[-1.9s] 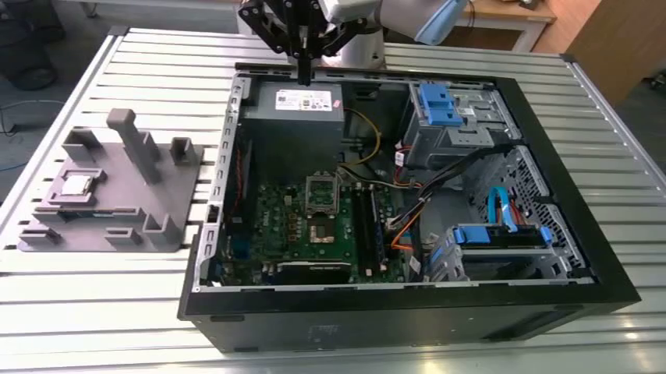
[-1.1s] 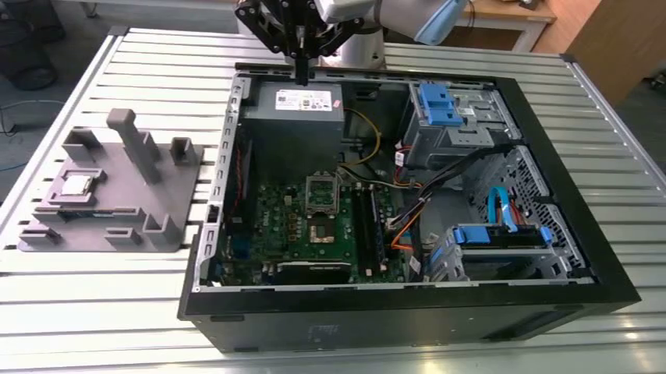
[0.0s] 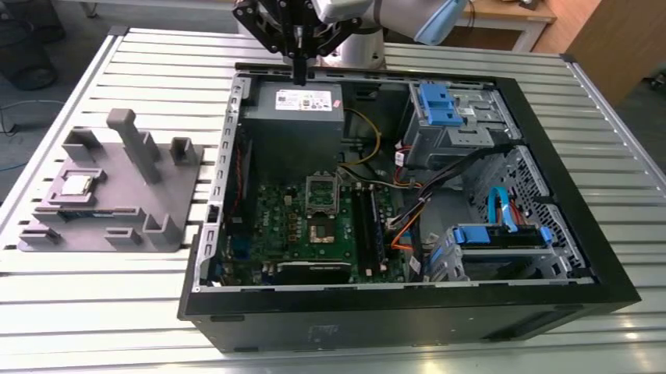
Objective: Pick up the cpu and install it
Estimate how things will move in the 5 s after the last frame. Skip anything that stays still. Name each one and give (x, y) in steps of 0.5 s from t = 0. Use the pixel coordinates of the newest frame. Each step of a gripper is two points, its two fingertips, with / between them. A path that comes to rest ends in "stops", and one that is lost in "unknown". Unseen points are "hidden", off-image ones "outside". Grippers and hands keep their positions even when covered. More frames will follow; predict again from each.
gripper: (301, 92)/(301, 92) (298, 92)/(297, 92) (291, 92)/(291, 92) (284, 92)/(283, 92) (276, 92)/(275, 92) (268, 92)/(268, 92) (257, 93)/(257, 93) (247, 93)/(247, 93) (239, 93)/(238, 93) (231, 93)/(231, 93) (227, 93)/(226, 93)

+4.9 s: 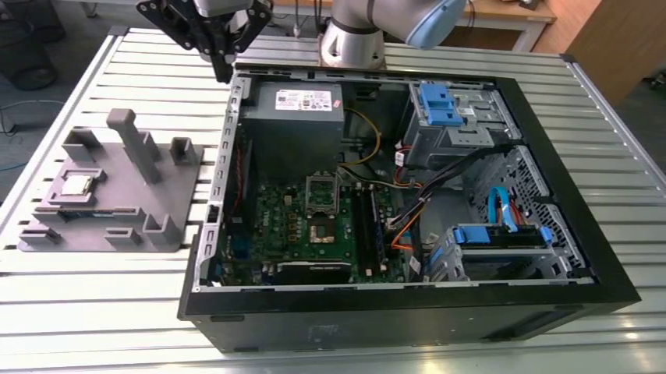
gripper: (227, 93)/(227, 93) (226, 93)/(226, 93) (226, 93)/(226, 93) (226, 93)/(226, 93) (225, 93)/(225, 93) (220, 94)/(220, 94) (212, 94)/(212, 94) (203, 94)/(203, 94) (194, 94)/(194, 94) (186, 94)/(186, 94) (184, 94)/(183, 94)

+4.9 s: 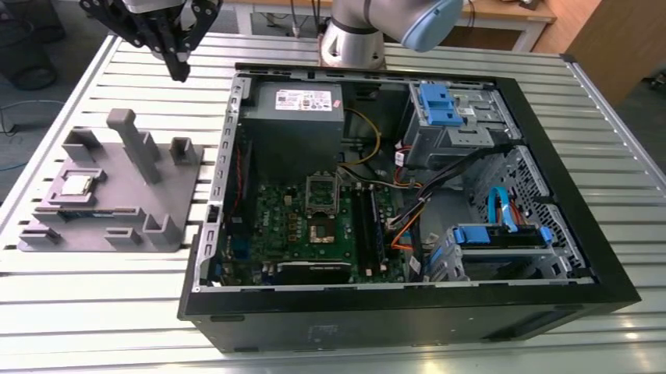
gripper: (184, 94)/(183, 94) (182, 94)/(181, 94) (181, 94)/(180, 94) (178, 94)/(177, 94) (175, 94)/(174, 94) (172, 94)/(172, 94) (170, 94)/(170, 94) stops

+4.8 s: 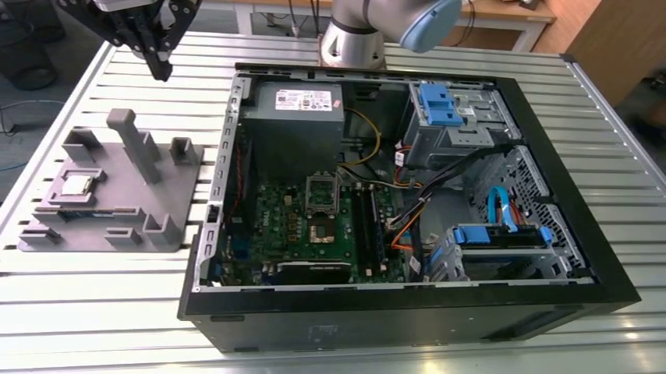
gripper: (167, 95)/(166, 95) (166, 95)/(165, 95) (165, 95)/(164, 95) (163, 95)/(163, 95) (161, 95)/(160, 95) (154, 95)/(153, 95) (146, 96)/(145, 96) (136, 97)/(136, 97) (127, 98)/(126, 98) (117, 100)/(117, 100) (109, 102)/(108, 102)

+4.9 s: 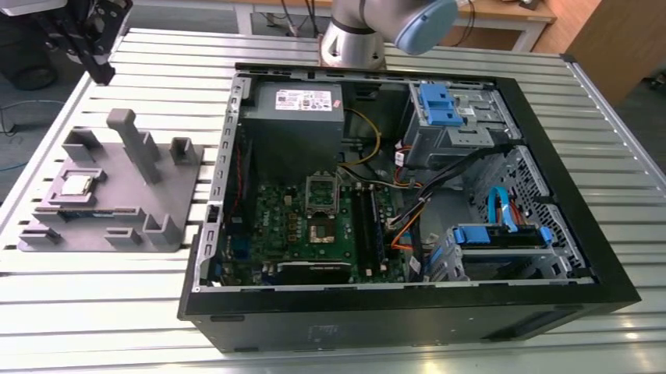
gripper: (110, 101)/(110, 101) (102, 103)/(102, 103) (93, 106)/(93, 106) (85, 109)/(84, 109) (78, 113)/(77, 113) (72, 116)/(72, 116) (69, 117)/(69, 117) (68, 117)/(67, 117) (68, 117)/(67, 117) (68, 119)/(68, 119) (68, 123)/(67, 123)

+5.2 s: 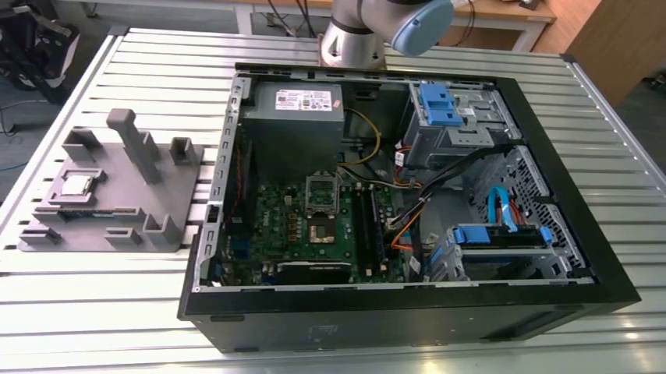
gripper: (67, 125)/(67, 125) (67, 131)/(67, 131) (67, 137)/(67, 137) (67, 143)/(67, 143) (67, 149)/(66, 149) (65, 153)/(65, 153) (63, 158)/(63, 158) (63, 163)/(62, 163) (63, 168)/(63, 168) stops

